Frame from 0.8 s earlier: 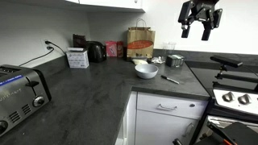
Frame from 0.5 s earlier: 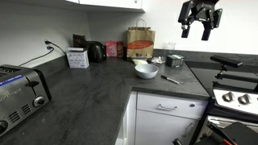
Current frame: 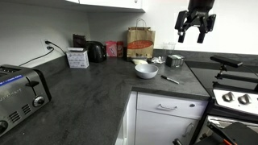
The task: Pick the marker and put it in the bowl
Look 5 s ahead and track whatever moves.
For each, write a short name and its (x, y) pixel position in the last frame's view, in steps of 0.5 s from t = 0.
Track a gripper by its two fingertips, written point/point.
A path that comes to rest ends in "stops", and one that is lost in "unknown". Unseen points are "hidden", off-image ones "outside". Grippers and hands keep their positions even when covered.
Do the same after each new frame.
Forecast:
marker with black cap: (170, 80) (170, 80) (170, 80) (170, 80) (170, 80) (170, 80) (170, 80) (170, 80) (170, 80) (169, 79) (164, 69)
black robot gripper: (181, 42)/(200, 43) (174, 55)/(192, 55) (167, 61)/(184, 63) (163, 66)/(177, 68) (161, 71)/(174, 72) (161, 74)/(171, 74) (161, 76)/(170, 74) (161, 77)/(169, 75) (164, 78)/(168, 77) (165, 77)/(167, 76) (160, 67)/(162, 66)

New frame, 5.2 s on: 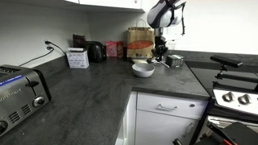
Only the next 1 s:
marker with black cap: (162, 63) (153, 67) (144, 71)
black robot gripper: (158, 61)/(160, 60) (149, 61)/(153, 60) (141, 61)/(147, 60)

